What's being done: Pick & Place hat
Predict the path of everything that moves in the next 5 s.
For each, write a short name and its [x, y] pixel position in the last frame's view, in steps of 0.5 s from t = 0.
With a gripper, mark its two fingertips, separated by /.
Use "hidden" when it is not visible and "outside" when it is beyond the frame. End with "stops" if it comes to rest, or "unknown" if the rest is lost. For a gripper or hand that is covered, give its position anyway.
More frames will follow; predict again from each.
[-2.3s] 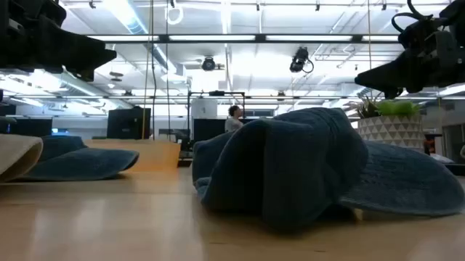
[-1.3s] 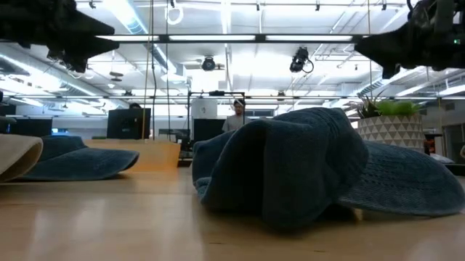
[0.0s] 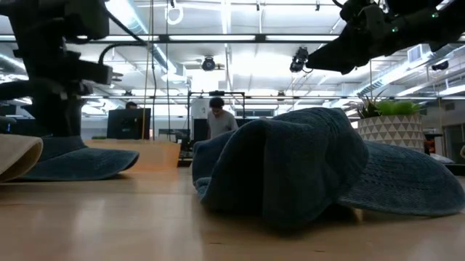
blue denim cap: [73, 159] [92, 131] [112, 104] [132, 77] [127, 109] [124, 138] [122, 150] [118, 154] stops
robot's left gripper: [76, 143]/[68, 147] [68, 167]/[68, 168] [95, 108]/[95, 108] [130, 69]/[130, 69] [135, 102]/[135, 102] [136, 124]/[135, 125] [129, 143]/[126, 146] [135, 123]/[127, 133] [182, 78]/[181, 84] [207, 56]/[199, 45] [224, 75]/[206, 60]
robot's right gripper: [308, 59]/[306, 65] [309, 60]/[306, 66] [309, 62]/[307, 68] [309, 62]/[307, 68] [309, 62]/[307, 68] [309, 62]/[307, 68] [309, 62]/[307, 68] [309, 61]/[307, 67] [309, 57]/[306, 65] [303, 37]/[298, 48] [298, 70]/[290, 82]

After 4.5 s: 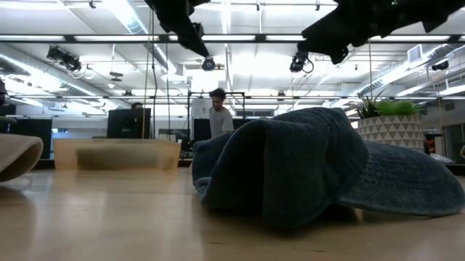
blue denim cap: [118, 154] [118, 154] [118, 154] [118, 154] [118, 154] [118, 154] [118, 154] [123, 155] [127, 156] stops
blue denim cap: [320, 170] [320, 170] [320, 170] [318, 175] [252, 154] [186, 132] [119, 111] [122, 123] [124, 135] [126, 143] [126, 143]
robot's left gripper: [207, 56]/[199, 45] [224, 75]/[206, 60] [275, 127]/[261, 124] [259, 159]/[258, 159] [185, 75]/[184, 75] [137, 69]/[136, 69] [129, 88]/[128, 89] [139, 121]/[138, 121] [140, 139]/[139, 139] [140, 139]/[136, 141] [139, 114]/[135, 117]
robot's right gripper: [303, 37]/[298, 48] [298, 70]/[290, 82] [335, 106]/[326, 114] [349, 117]/[338, 124] [348, 117]/[338, 124] [336, 111]/[327, 118] [319, 115]/[313, 120] [306, 116]/[303, 120] [305, 114]/[301, 119] [289, 109]/[286, 110] [279, 111]/[276, 111]

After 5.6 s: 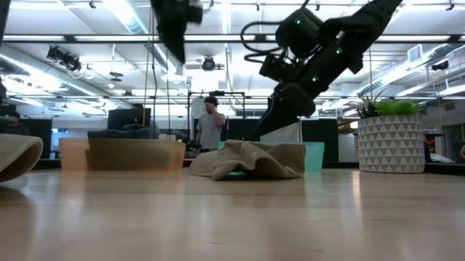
tan cap: [248, 160] [248, 160] [248, 162] [256, 117] [272, 84] [271, 128] [270, 118] [269, 116] [269, 143] [272, 150] [272, 152]
robot's left gripper: [184, 63]/[185, 59] [199, 62]/[195, 56] [200, 80]/[199, 75] [195, 95]/[195, 88] stops
robot's right gripper: [256, 135]/[255, 133] [255, 148]/[255, 144] [255, 161]/[255, 158] [257, 109]/[257, 110] [278, 74]/[278, 73] [272, 112]/[271, 112] [266, 116]/[266, 115] [275, 103]/[275, 103] [271, 129]/[270, 128] [271, 132]/[270, 126] [281, 91]/[279, 87]

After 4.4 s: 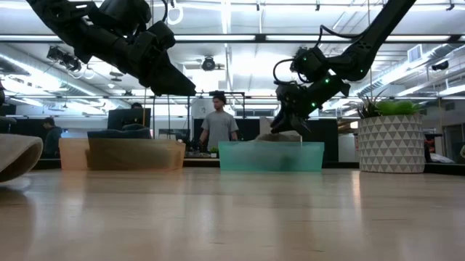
tan cap: hidden hidden hidden hidden hidden [461, 161] [461, 161] [461, 156] [439, 125] [368, 93] [313, 95]
robot's left gripper: [196, 94]/[195, 88] [195, 95]/[196, 87] [195, 96]/[196, 87] [194, 96]/[196, 87] [195, 79]/[191, 65] [200, 65]/[194, 51] stops
robot's right gripper: [271, 132]/[271, 127] [273, 102]/[272, 97] [336, 64]/[325, 70] outside/[460, 79] outside outside outside outside outside [325, 66]/[324, 66] [300, 74]/[300, 74]

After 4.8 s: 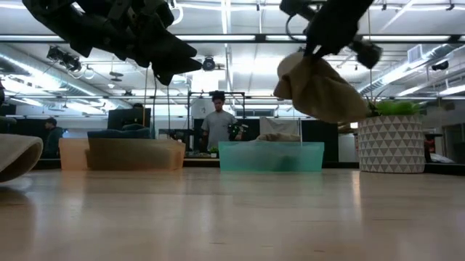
tan cap: [320, 88] [302, 105] [285, 121] [276, 137] [271, 139] [269, 138] [269, 137] [269, 138] [266, 139] [261, 131] [258, 139]
robot's right gripper: [304, 69]/[304, 68] [283, 83]/[283, 83] [264, 95]/[264, 95] [263, 132]/[262, 132] [255, 131]/[249, 125] [267, 124]/[264, 116] [255, 104]/[259, 103] [253, 116]/[261, 117] [254, 137]/[256, 136] [255, 116]/[256, 116] [261, 136]/[261, 136]

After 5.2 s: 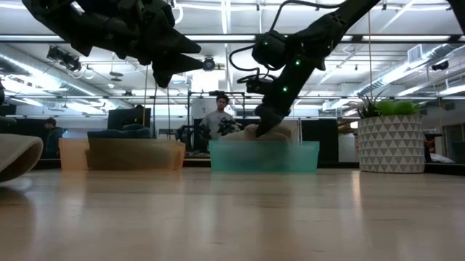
tan cap: [16, 157] [16, 157] [16, 157] [16, 157] [18, 160] [22, 164] [99, 143] [176, 123] [226, 108] [236, 103] [246, 98]
robot's left gripper: [203, 65]/[200, 51] [203, 64]/[201, 49] [209, 37]/[200, 27] [61, 68]/[31, 44] outside outside [109, 98]/[109, 98] [192, 97]/[194, 97] [202, 102]/[203, 101] [209, 98]/[211, 98] [232, 85]/[233, 84]
robot's right gripper: [259, 135]/[259, 134] [257, 128]/[260, 125] [260, 72]/[260, 74] [262, 71]/[262, 74] [262, 72]/[263, 75] [262, 72]/[263, 75] [261, 71]/[262, 74] [265, 76]/[266, 76] [272, 78]/[274, 73] [250, 65]/[257, 62] [264, 93]/[267, 81]

